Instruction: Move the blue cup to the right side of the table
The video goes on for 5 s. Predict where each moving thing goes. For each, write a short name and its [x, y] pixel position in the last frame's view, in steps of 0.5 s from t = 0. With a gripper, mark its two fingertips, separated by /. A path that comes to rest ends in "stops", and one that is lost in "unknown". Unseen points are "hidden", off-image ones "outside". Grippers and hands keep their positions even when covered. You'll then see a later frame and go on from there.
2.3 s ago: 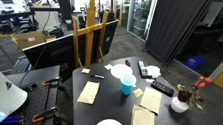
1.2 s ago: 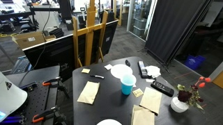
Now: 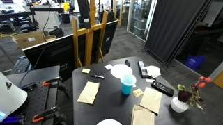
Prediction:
gripper: [89, 28]/[89, 22] [107, 37]/[108, 30] [119, 52]/[122, 42] [122, 66]/[128, 56] [119, 76]/[125, 66] [118, 78]/[124, 68] [116, 81]/[123, 71] [118, 83]/[125, 74] [118, 86]/[125, 76] [120, 89]/[126, 80] [122, 91]/[128, 81]

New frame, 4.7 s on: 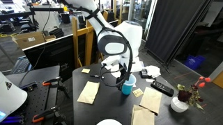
blue plastic cup: [128, 84] [128, 84] [129, 85] [129, 85] [120, 88] [117, 92] [118, 96] [118, 98] [116, 97] stops
gripper: [121, 90]/[127, 80] [123, 91]/[128, 83] [127, 89]/[128, 87] [127, 88]/[127, 88] [116, 91]/[117, 91] [111, 94]/[112, 94] [112, 98]/[113, 98] [111, 99]/[115, 97] [106, 100]/[118, 94] [101, 97]/[115, 90] [104, 85]/[117, 76]

